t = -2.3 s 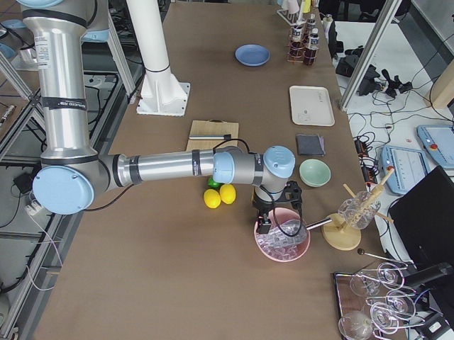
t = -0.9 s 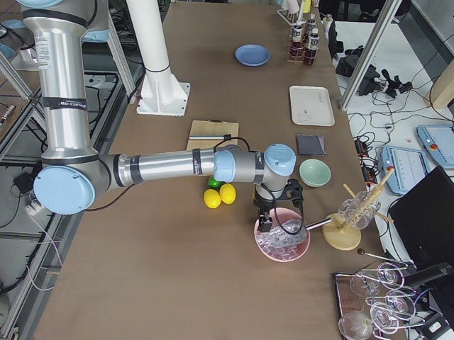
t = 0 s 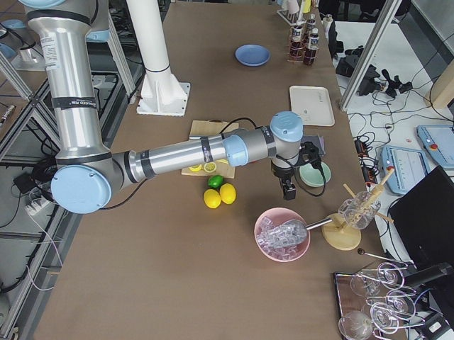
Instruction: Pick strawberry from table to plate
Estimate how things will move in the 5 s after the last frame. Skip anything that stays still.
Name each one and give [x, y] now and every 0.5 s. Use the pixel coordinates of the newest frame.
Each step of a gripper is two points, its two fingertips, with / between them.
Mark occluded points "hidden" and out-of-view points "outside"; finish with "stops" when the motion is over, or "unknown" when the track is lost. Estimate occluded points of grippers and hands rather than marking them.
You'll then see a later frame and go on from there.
blue plate: [253, 55] [253, 55] [253, 55] [253, 55] [253, 57] [257, 63] [261, 69] [257, 86] [255, 95] [255, 98] [255, 98]
robot's left gripper: outside/[272, 3] [269, 18]/[268, 23] [262, 38]/[262, 42] [258, 45]/[258, 49] [258, 48]/[258, 50] [258, 49]/[258, 49] [261, 59]/[261, 59] [256, 79]/[256, 79] [254, 87]/[254, 88] [254, 88]/[254, 88] [261, 65]/[262, 69]
robot's right gripper: [278, 174]/[287, 195] [279, 157]/[284, 176] [277, 152]/[281, 170] [277, 153]/[281, 170] [277, 154]/[281, 171] [277, 154]/[281, 172] [276, 155]/[281, 173] [276, 155]/[280, 173] [276, 156]/[280, 173] [276, 156]/[280, 173] [274, 149]/[277, 166]

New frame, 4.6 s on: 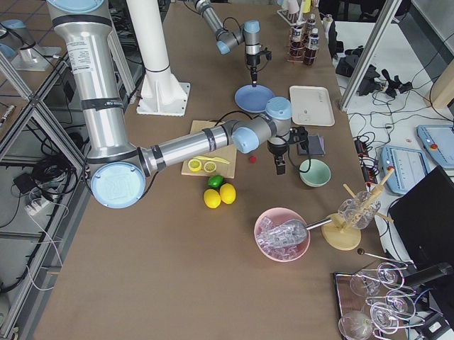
red strawberry: [253, 159] [253, 159] [253, 159] [253, 159] [253, 159] [253, 159] [253, 145] [253, 128] [251, 109] [249, 96] [251, 97]
robot's left gripper: [254, 86]/[255, 87] [263, 57]/[264, 61] [269, 23]/[268, 27] outside outside outside outside stops
robot's right gripper: [276, 155]/[280, 173] [274, 145]/[276, 162] [265, 138]/[266, 153] [257, 144]/[258, 158] [252, 152]/[253, 164] [252, 157]/[252, 163] [252, 155]/[252, 160] [255, 129]/[255, 134] [249, 101]/[249, 105] [248, 93]/[247, 97] [249, 97]/[249, 101]

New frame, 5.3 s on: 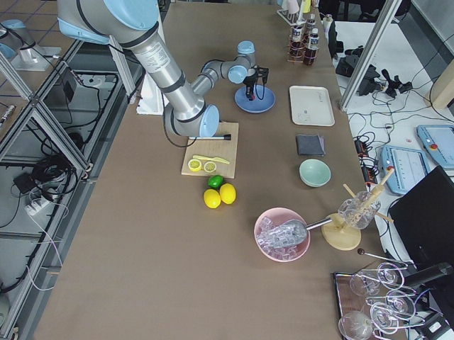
robot's right gripper: [253, 96]/[252, 100] [254, 98]/[253, 102] [253, 98]/[252, 102] [256, 91]/[255, 101] [276, 89]/[275, 101] [288, 116]/[292, 130] [272, 179]/[279, 199] [257, 210]/[262, 234] stops

